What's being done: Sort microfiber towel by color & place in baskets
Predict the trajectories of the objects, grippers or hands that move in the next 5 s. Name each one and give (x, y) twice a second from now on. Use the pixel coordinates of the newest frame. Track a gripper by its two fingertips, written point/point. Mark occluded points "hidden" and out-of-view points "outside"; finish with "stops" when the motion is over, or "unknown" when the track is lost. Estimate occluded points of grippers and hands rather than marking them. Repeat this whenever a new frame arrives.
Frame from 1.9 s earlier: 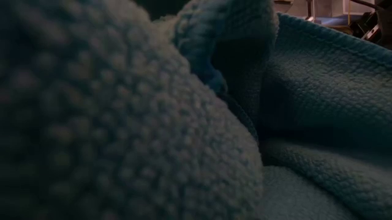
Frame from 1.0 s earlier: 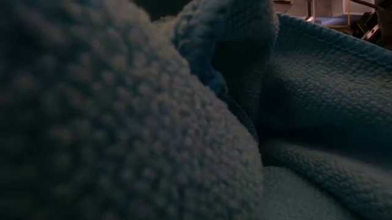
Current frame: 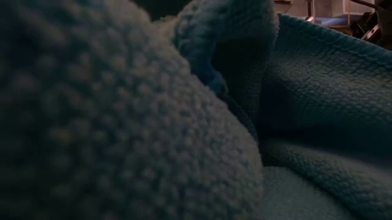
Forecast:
right gripper: (334, 46)/(340, 50) (334, 46)/(340, 50) (334, 46)/(340, 50) (334, 46)/(340, 50) (335, 44)/(341, 49) (334, 37)/(341, 42) (329, 27)/(338, 29) (329, 12)/(335, 14) (312, 7)/(318, 10) (307, 16)/(330, 20) (320, 20)/(323, 22)

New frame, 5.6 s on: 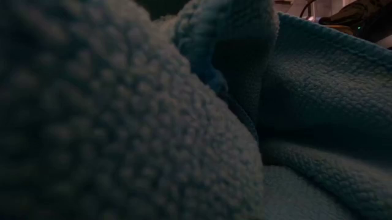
right gripper: (318, 21)/(322, 23) (301, 16)/(328, 15) (292, 10)/(320, 17) (281, 6)/(301, 11) (276, 4)/(287, 5) outside outside outside outside outside outside

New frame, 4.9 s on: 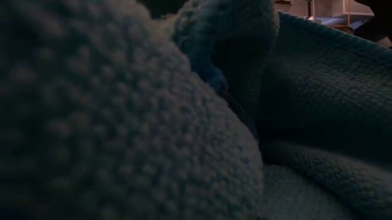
yellow basket: (318, 44) (318, 44) (318, 44) (321, 44) (331, 42) stops

